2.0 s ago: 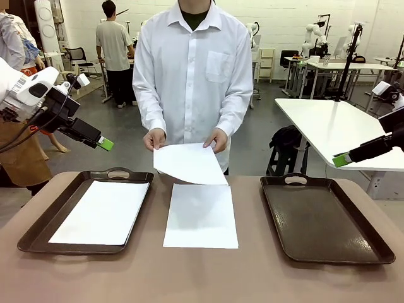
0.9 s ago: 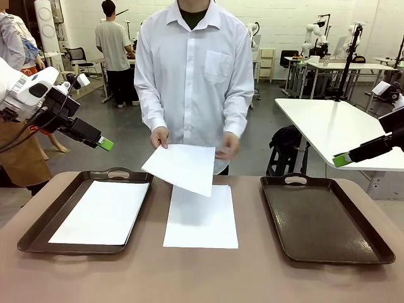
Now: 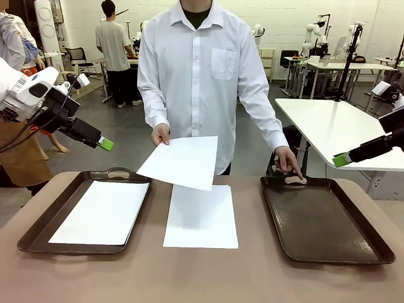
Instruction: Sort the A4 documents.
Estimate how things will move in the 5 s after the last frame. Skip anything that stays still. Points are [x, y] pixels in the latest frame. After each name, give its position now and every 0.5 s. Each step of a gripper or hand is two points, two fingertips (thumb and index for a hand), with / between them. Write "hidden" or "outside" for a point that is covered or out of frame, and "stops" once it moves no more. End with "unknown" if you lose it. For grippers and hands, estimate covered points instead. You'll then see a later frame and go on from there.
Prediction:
white A4 sheet: [184, 161] [184, 162] [186, 155] [186, 154] [187, 153] [189, 153] [190, 153] [189, 151] [189, 151] [189, 151] [187, 155]
hand on the left: [167, 143]/[162, 146] [170, 142]/[164, 145] [170, 138]/[164, 142] stops
robot's right gripper: [347, 158]/[334, 163] [347, 159]/[334, 163] [312, 171]/[300, 165] [266, 178]/[255, 164] [241, 177]/[232, 160] [229, 167]/[222, 148] [221, 165]/[217, 144] [211, 165]/[208, 144] [206, 162]/[203, 150] [203, 155]/[203, 153] [203, 155]/[203, 154]

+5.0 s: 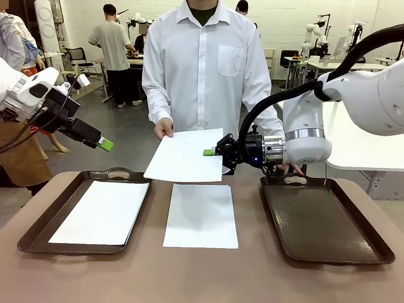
white A4 sheet: [187, 155] [195, 163] [198, 165] [202, 161] [233, 148] [280, 153] [300, 166] [304, 182] [313, 189] [315, 194] [312, 197]
hand on the left: [171, 136]/[165, 140] [171, 148]/[174, 149] [167, 158]/[168, 161] [165, 164]/[164, 170] [164, 166]/[163, 172] stops
robot's right gripper: [203, 155]/[203, 154] [203, 156]/[203, 155] [203, 156]/[203, 155] [203, 155]/[203, 155] [238, 131]/[238, 131] [294, 140]/[294, 140] [302, 151]/[302, 151] [307, 169]/[307, 169] [320, 179]/[320, 179] [319, 178]/[319, 178] [316, 186]/[316, 185]

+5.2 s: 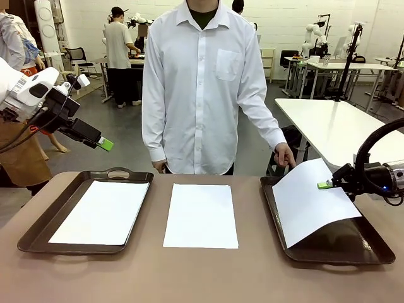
white A4 sheet: [311, 199] [312, 207] [313, 210] [314, 212] [315, 215] [316, 216] stops
hand on the right: [282, 165]/[297, 172] [281, 162]/[298, 171] [272, 157]/[281, 164] [251, 161]/[257, 166] [236, 167]/[239, 171] [234, 167]/[236, 171] stops
robot's right gripper: [317, 188]/[317, 188] [321, 197]/[321, 197] [320, 202]/[320, 202] [325, 207]/[325, 207] [329, 210]/[322, 204] [339, 212]/[325, 201] [349, 211]/[330, 198] [350, 210]/[331, 197] [350, 210]/[331, 197] [350, 210]/[331, 197] [348, 204]/[330, 192]

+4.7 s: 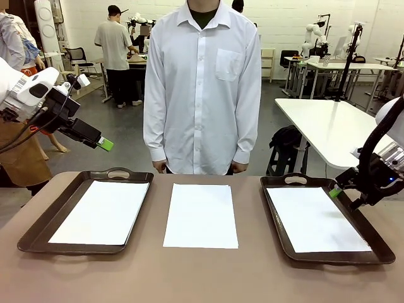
white A4 sheet: [201, 215] [201, 215] [201, 215] [201, 215] [201, 215] [201, 215] [201, 215] [200, 214] [202, 198] [205, 170] [208, 153]
hand on the left: [163, 167]/[162, 172] [164, 167]/[162, 172] [162, 167]/[161, 172] [160, 167]/[159, 172] [159, 168]/[157, 172] [167, 163]/[166, 168] [180, 177]/[169, 184] [178, 183]/[170, 186] [178, 171]/[174, 173] [182, 151]/[179, 155] [183, 139]/[182, 144]
hand on the right: [233, 168]/[235, 172] [233, 168]/[235, 172] [233, 168]/[235, 172] [234, 167]/[235, 172] [238, 167]/[241, 172] [234, 165]/[238, 170] [218, 158]/[222, 162] [219, 157]/[223, 160] [224, 154]/[229, 158] [227, 150]/[234, 153] [229, 147]/[238, 150]
robot's right gripper: [350, 210]/[331, 197] [343, 183]/[327, 176] [333, 154]/[328, 159] [345, 153]/[347, 159] [347, 152]/[351, 155] stops

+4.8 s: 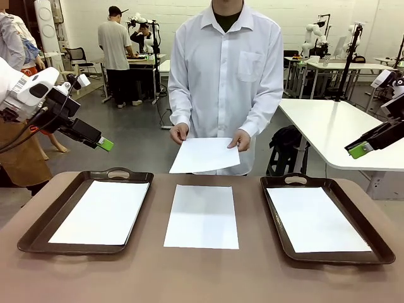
white A4 sheet: [207, 154] [210, 152] [212, 151] [216, 148] [217, 151] [216, 153] [215, 152] [215, 152] [213, 150] [211, 148] [209, 147]
hand on the left: [184, 139]/[182, 144] [181, 139]/[183, 143] [177, 139]/[184, 143] [155, 148]/[141, 158] [146, 153]/[129, 165] [141, 155]/[123, 169] [138, 157]/[121, 170] [139, 158]/[122, 170] [139, 157]/[122, 169] [139, 155]/[122, 167] [139, 153]/[122, 166]
robot's left gripper: [111, 148]/[98, 146] [111, 148]/[98, 146] [111, 148]/[98, 146] [111, 148]/[98, 146] [111, 148]/[98, 146] [111, 148]/[99, 146] [103, 137]/[91, 149] [135, 140]/[122, 158] [147, 139]/[136, 159] [167, 137]/[157, 158] [186, 135]/[177, 157]

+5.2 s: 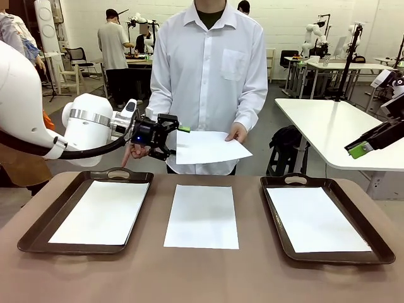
white A4 sheet: [210, 147] [209, 147] [209, 147] [209, 146] [208, 147] [207, 148] [208, 153] [207, 154] [204, 156] [202, 158] [200, 160]
hand on the right: [226, 140]/[235, 144] [225, 140]/[234, 144] [225, 140]/[234, 144] [225, 140]/[234, 143] [225, 140]/[234, 144] [225, 141]/[234, 145] [227, 140]/[235, 146] [230, 142]/[234, 150] [233, 152]/[237, 159] [236, 163]/[239, 167] [237, 169]/[241, 172]
robot's left gripper: [189, 132]/[182, 154] [193, 131]/[186, 153] [199, 135]/[194, 155] [194, 138]/[191, 150] [192, 144]/[192, 145] stops

